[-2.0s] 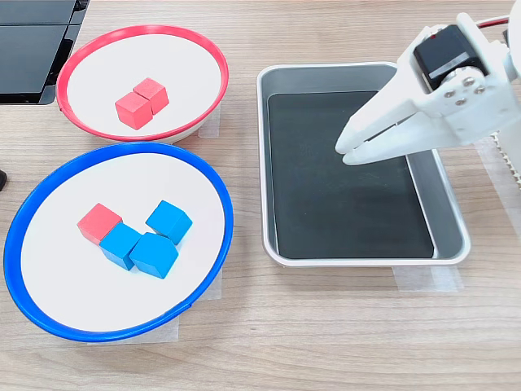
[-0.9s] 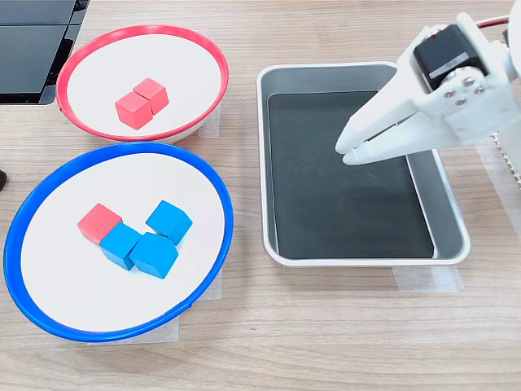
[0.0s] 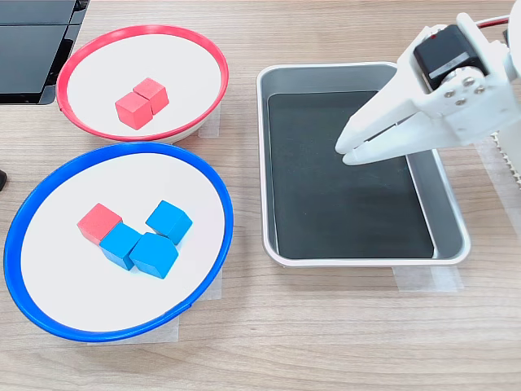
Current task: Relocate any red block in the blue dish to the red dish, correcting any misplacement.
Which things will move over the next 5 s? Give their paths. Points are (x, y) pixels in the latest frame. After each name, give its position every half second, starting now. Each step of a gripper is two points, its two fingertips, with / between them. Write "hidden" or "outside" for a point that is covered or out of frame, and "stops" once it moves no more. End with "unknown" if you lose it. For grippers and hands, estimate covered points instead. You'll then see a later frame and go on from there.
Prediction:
gripper: (345, 157)/(344, 157) (345, 157)/(344, 157) (344, 154)/(343, 154) (333, 100)/(333, 100) (202, 106)/(202, 106) (155, 177)/(135, 202) (129, 196)/(105, 223) (114, 220)/(91, 248) (111, 223)/(91, 247) (107, 217)/(104, 220) (98, 220)/(97, 221)

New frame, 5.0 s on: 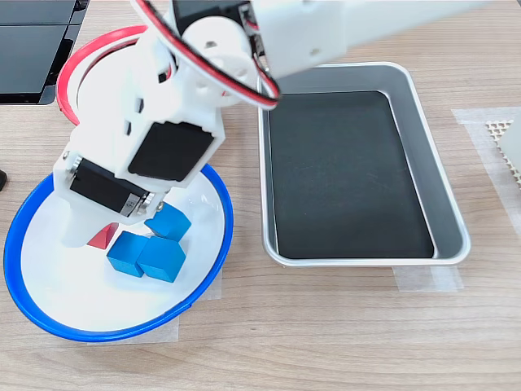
red block: (99, 228) (121, 131) (166, 37) (170, 85) (169, 113) (167, 118) stops
gripper: (98, 220)/(97, 221) (113, 126)/(112, 127) (165, 33)/(164, 33) (175, 83)/(174, 83) (173, 119)/(172, 119) (168, 118)/(156, 123) (165, 93)/(141, 101) (162, 45)/(146, 47) (258, 80)/(257, 80) (310, 116)/(310, 115) (332, 135)/(332, 135)

